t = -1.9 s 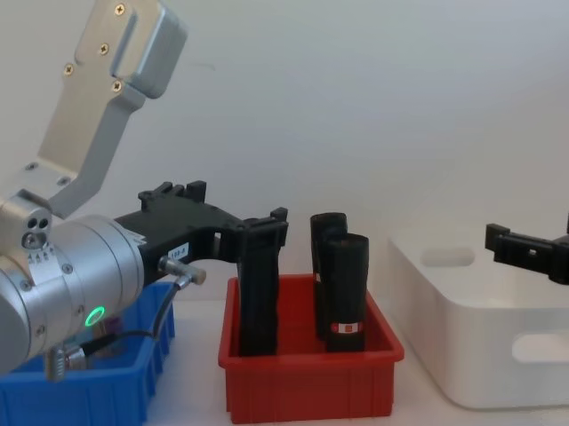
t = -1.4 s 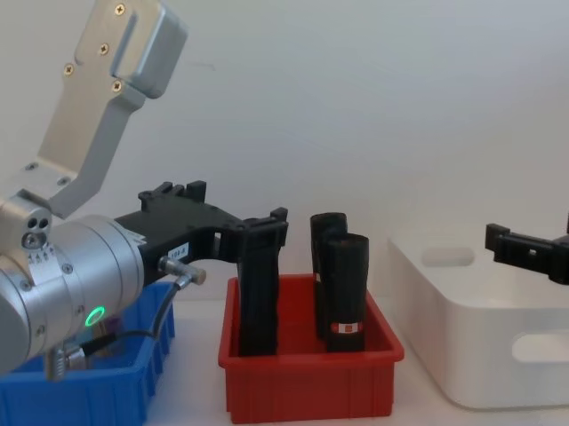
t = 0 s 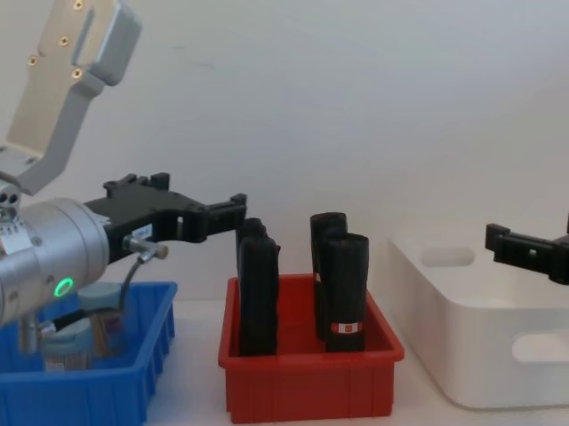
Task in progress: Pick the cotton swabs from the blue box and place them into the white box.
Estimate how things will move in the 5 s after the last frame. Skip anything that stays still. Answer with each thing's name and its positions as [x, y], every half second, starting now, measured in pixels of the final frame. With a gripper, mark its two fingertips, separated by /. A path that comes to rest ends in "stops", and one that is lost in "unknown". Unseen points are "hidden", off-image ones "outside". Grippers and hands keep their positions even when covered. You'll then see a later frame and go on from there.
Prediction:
clear swab jar with blue lid: [68, 355] [68, 355] [68, 355] [68, 355] [68, 355] [68, 355] [70, 352] [79, 322] [108, 276] [148, 231] [194, 199]
left gripper: [239, 207]/[161, 183] [180, 229]/[107, 211] [131, 264]/[58, 250] [110, 290]/[40, 278] [95, 312]/[27, 303] [100, 322]/[36, 314] [97, 324]/[48, 318] [104, 289]/[62, 285] [133, 240]/[93, 237] [172, 194]/[133, 192] [219, 159]/[181, 159]

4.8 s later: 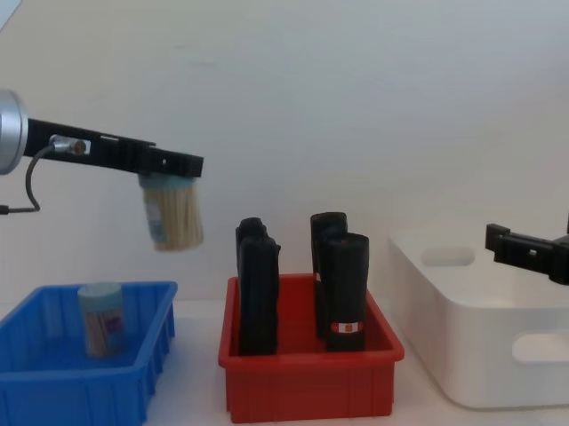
clear swab jar with blue lid: [172, 204] [229, 190] [268, 181] [281, 178] [294, 175] [299, 174] [299, 173] [300, 173] [299, 173] [300, 173] [306, 171]
left gripper: [196, 166]/[157, 165] [253, 148]/[216, 149] [293, 136]/[256, 138] [305, 132]/[269, 134] [318, 128]/[282, 131] [323, 126]/[287, 129] [324, 125]/[288, 129] [325, 125]/[288, 129] [325, 125]/[288, 129] [326, 126]/[283, 127] [330, 127]/[272, 123]
right gripper: [493, 237]/[567, 223] [493, 237]/[567, 223] [476, 237]/[550, 221] [433, 237]/[504, 216] [389, 236]/[458, 211] [349, 230]/[414, 203] [310, 221]/[371, 192] [283, 212]/[342, 184] [278, 206]/[326, 184] [283, 201]/[313, 187] [288, 199]/[318, 185]

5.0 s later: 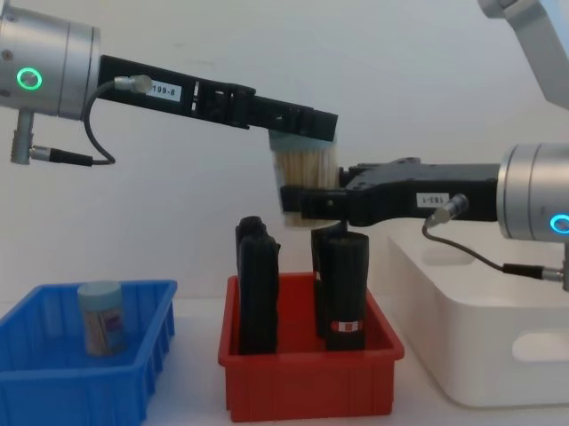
clear swab jar with blue lid: [306, 171] [355, 169] [423, 160] [469, 174] [499, 205] [528, 235] [517, 303] [508, 344] [503, 345] stops
left gripper: [330, 127]/[272, 123] [330, 127]/[269, 122] [330, 127]/[269, 122] [330, 127]/[269, 122] [330, 127]/[269, 122] [330, 127]/[269, 122] [330, 127]/[269, 122] [330, 127]/[269, 122] [330, 127]/[269, 122] [329, 138]/[271, 130] [328, 150]/[272, 139]
right gripper: [288, 199]/[318, 185] [336, 195]/[368, 182] [402, 185]/[437, 174] [447, 196]/[483, 188] [476, 225]/[513, 218] [506, 254]/[542, 248] [497, 267]/[550, 259] [492, 268]/[556, 258] [493, 248]/[560, 239] [500, 233]/[564, 224] [508, 218]/[567, 208]

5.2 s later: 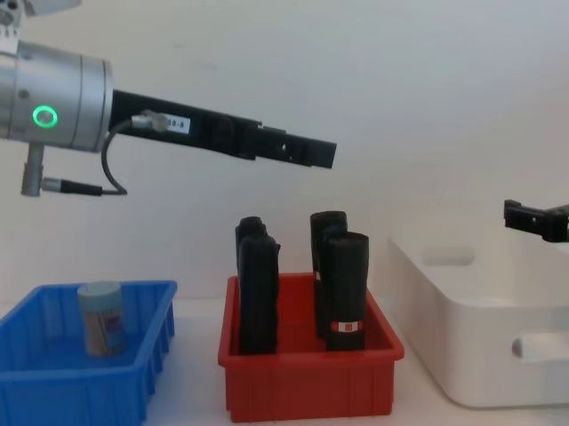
left gripper: [328, 154]/[273, 143] [322, 181]/[262, 160] [315, 204]/[250, 175] [303, 216]/[231, 185] [287, 220]/[208, 189] [282, 221]/[200, 191] stops
right gripper: [511, 212]/[567, 202] [504, 224]/[567, 212] [498, 234]/[567, 220] [493, 238]/[567, 223] [493, 237]/[567, 223] [493, 237]/[567, 223] [493, 237]/[567, 223] [477, 245]/[555, 229] [430, 247]/[496, 227] [383, 252]/[440, 229] [346, 268]/[397, 241]

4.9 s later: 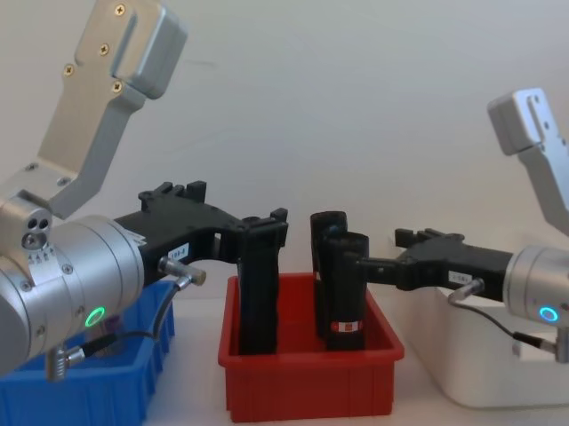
black roll with red label: [345, 302] [345, 302] [340, 302] [345, 279] [366, 227] [423, 177] [491, 177] [514, 207] [528, 248] [541, 292] [549, 318]
right gripper: [350, 264]/[403, 238] [328, 280]/[376, 254] [325, 280]/[352, 265] [328, 256]/[356, 242] [349, 199]/[377, 188] [407, 150]/[437, 143] [475, 149]/[508, 143] [499, 176]/[533, 170] [497, 185]/[543, 178] [491, 188]/[551, 180] [488, 190]/[556, 182]

